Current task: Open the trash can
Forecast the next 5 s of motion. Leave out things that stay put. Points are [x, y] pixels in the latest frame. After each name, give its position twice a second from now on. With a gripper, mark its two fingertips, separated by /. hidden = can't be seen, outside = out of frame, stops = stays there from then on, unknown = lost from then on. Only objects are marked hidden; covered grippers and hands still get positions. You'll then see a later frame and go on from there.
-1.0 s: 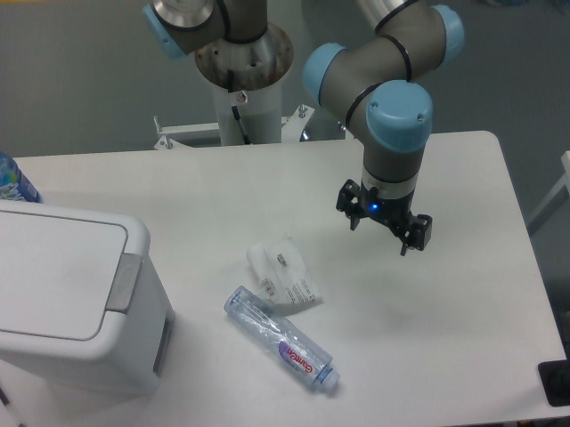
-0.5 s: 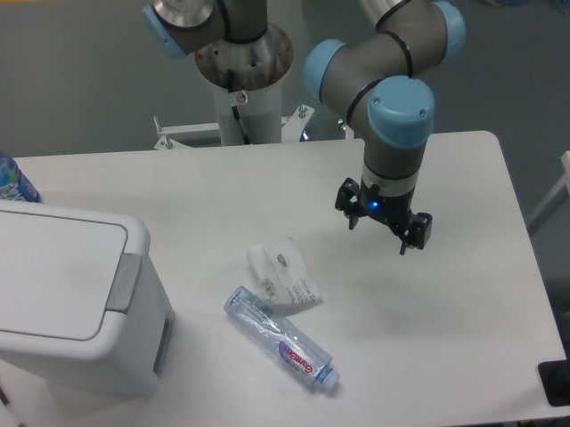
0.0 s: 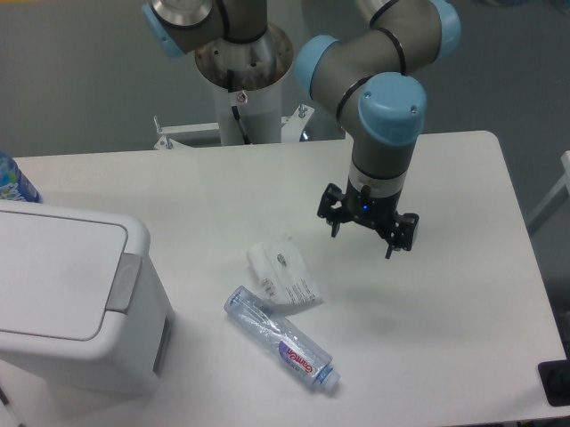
gripper: [388, 251]/[339, 231] [354, 263]/[298, 250] [302, 275]/[240, 267] [245, 283]/[176, 275] [214, 303]/[145, 292] [201, 302]/[132, 291] [195, 301]/[126, 289] [196, 301]/[127, 289] [196, 302]/[128, 291] [196, 301]/[127, 290] [257, 302]/[187, 294]

